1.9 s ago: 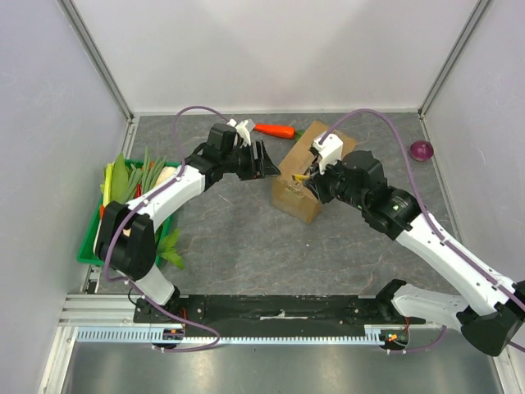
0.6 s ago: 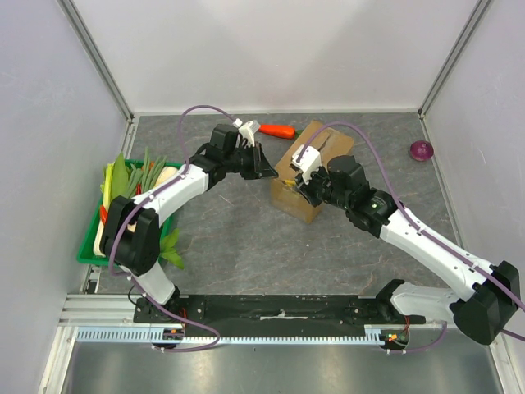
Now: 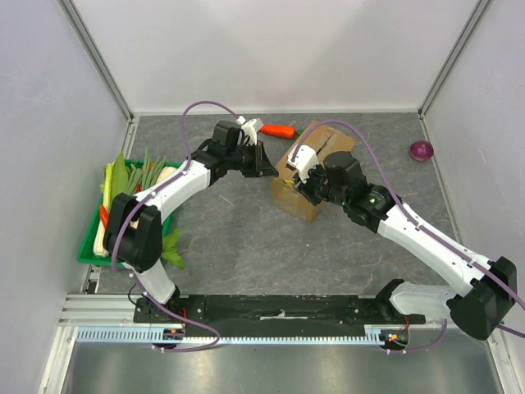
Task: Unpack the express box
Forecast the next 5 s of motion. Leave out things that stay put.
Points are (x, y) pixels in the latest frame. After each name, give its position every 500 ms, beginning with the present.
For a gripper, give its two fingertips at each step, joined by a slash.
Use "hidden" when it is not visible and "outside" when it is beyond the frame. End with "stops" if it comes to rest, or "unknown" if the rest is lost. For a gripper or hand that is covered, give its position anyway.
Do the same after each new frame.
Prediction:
yellow utility knife: (301, 185) (308, 190) (308, 187) (299, 190) (290, 199) (293, 178) (289, 157) (282, 147) (276, 149) (295, 158) (304, 173)
robot's left gripper: (275, 174)/(276, 174) (274, 173)/(276, 173) (266, 170)/(281, 170) (260, 145)/(271, 160) (276, 185)/(272, 200) (277, 184)/(277, 184) (269, 154)/(269, 154) (267, 151)/(267, 151) (264, 151)/(264, 151) (249, 136)/(265, 140) (260, 176)/(274, 172)
robot's right gripper: (296, 186)/(297, 184) (308, 200)/(309, 197) (310, 189)/(312, 187) (294, 195)/(296, 193) (284, 203)/(285, 201) (280, 203)/(289, 177) (277, 162)/(290, 138) (273, 158)/(275, 141) (271, 148)/(271, 148) (295, 151)/(296, 150) (300, 175)/(300, 175)

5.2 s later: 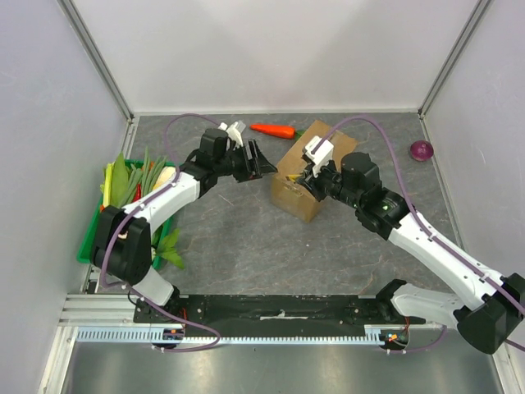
yellow utility knife: (304, 178) (301, 179) (301, 181) (302, 181) (305, 183) (311, 188) (316, 192) (304, 179) (301, 182) (305, 186) (310, 189)
robot's left gripper: (264, 175)/(277, 170) (271, 176)/(279, 174) (274, 174)/(278, 174) (277, 174)/(277, 174) stops
robot's right gripper: (298, 177)/(298, 177) (294, 176)/(294, 176) (295, 179)/(295, 179) (295, 180)/(295, 179) (298, 182)/(299, 182) (305, 186)/(305, 186) (314, 194)/(315, 194) (296, 176)/(296, 176) (295, 181)/(295, 181) (300, 186)/(300, 186) (304, 189)/(305, 188)

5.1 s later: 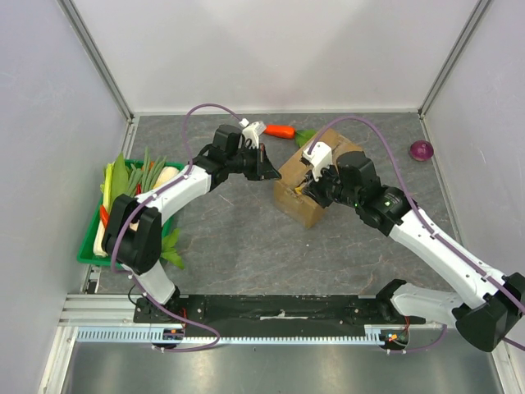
yellow utility knife: (310, 190) (313, 189) (309, 179) (303, 180) (306, 187) (313, 191) (303, 184) (303, 188) (308, 191) (314, 191) hidden
robot's left gripper: (279, 176)/(279, 176) (279, 176)/(279, 176) (278, 174)/(278, 174) (278, 174)/(278, 174) (278, 174)/(278, 174) (278, 174)/(278, 174) (278, 174)/(278, 174) (278, 174)/(278, 174) (277, 174)/(277, 174) (275, 171)/(278, 171) (264, 148)/(274, 150)
robot's right gripper: (305, 189)/(305, 188) (310, 190)/(310, 190) (306, 177)/(306, 176) (295, 179)/(295, 179) (304, 187)/(304, 187) (307, 189)/(308, 189) (297, 181)/(298, 180) (296, 183)/(297, 183) (297, 188)/(297, 187) (313, 180)/(313, 180) (353, 138)/(353, 138)

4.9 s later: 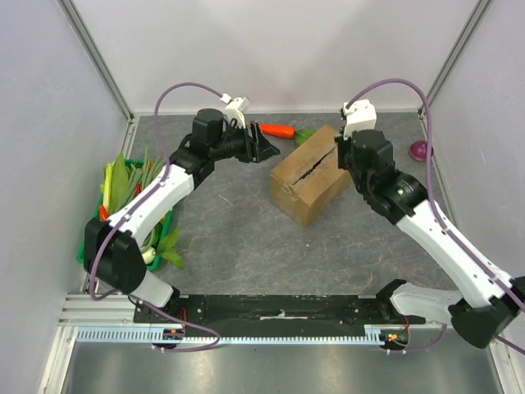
brown cardboard box: (316, 175) (316, 175) (311, 172) (296, 171) (281, 171) (284, 171) (283, 165) (259, 176) stops
yellow utility knife: hidden hidden hidden hidden (336, 168) (333, 141) hidden (290, 190) (298, 179) (261, 170) (246, 174)
robot's left gripper: (268, 150)/(279, 151) (259, 179)/(266, 179) (266, 179)/(271, 178) (243, 149)/(250, 146) (222, 142)/(232, 137) (251, 190)/(254, 189) (257, 168)/(257, 168) (230, 164)/(232, 164) (213, 157)/(223, 152) (217, 180)/(226, 176) (220, 183)/(224, 181)
robot's right gripper: (344, 141)/(344, 141) (373, 138)/(373, 138) (357, 144)/(358, 144) (332, 175)/(332, 175) (350, 166)/(351, 166) (332, 140)/(332, 140) (318, 164)/(318, 164) (287, 192)/(287, 192) (297, 174)/(297, 173) (253, 160)/(253, 160) (243, 172)/(243, 172)

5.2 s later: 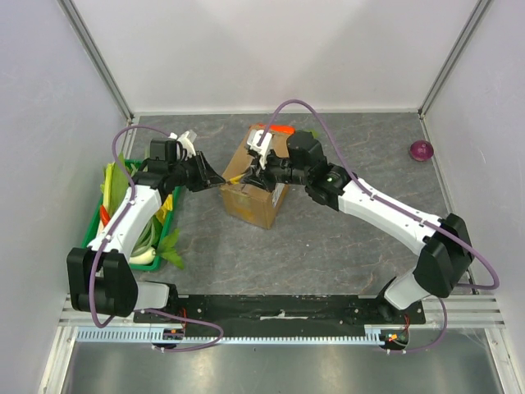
yellow utility knife: (244, 176) (247, 181) (247, 182) (249, 184) (257, 185) (258, 181) (250, 175) (249, 183) (252, 186) (258, 189) (265, 191)
robot's right gripper: (241, 177)/(242, 177) (243, 182)/(243, 182) (243, 184)/(243, 184) (245, 183)/(246, 183) (251, 185)/(251, 185) (259, 183)/(260, 182) (245, 176)/(245, 176) (245, 183)/(245, 183) (249, 186)/(249, 185) (254, 188)/(254, 187) (261, 189)/(261, 189)

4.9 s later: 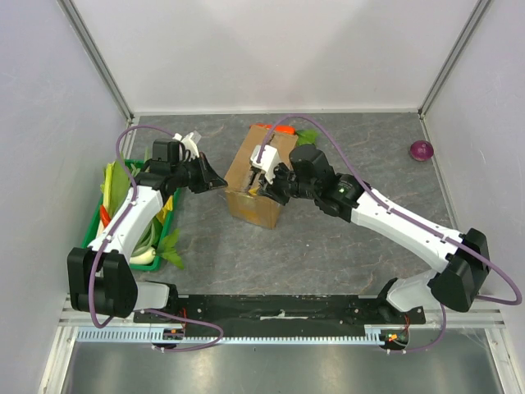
yellow utility knife: (264, 190) (270, 191) (258, 179) (252, 184) (255, 187) (262, 184) (304, 166) (354, 153) (354, 150) (354, 161) (354, 170)
robot's left gripper: (224, 183)/(225, 183) (225, 184)/(225, 184) (224, 183)/(224, 183) (223, 183)/(223, 183) (224, 183)/(224, 183) (223, 183)/(225, 183) (217, 175)/(231, 171) (215, 168)/(229, 162) (216, 167)/(231, 160) (217, 168)/(233, 160) (224, 166)/(236, 159)
robot's right gripper: (260, 189)/(260, 188) (266, 189)/(266, 188) (250, 179)/(250, 178) (247, 184)/(247, 184) (250, 186)/(250, 186) (256, 186)/(256, 185) (300, 138)/(301, 138) (353, 163)/(353, 163) (351, 149)/(352, 151) (353, 159)/(365, 170) (365, 155)/(388, 167)

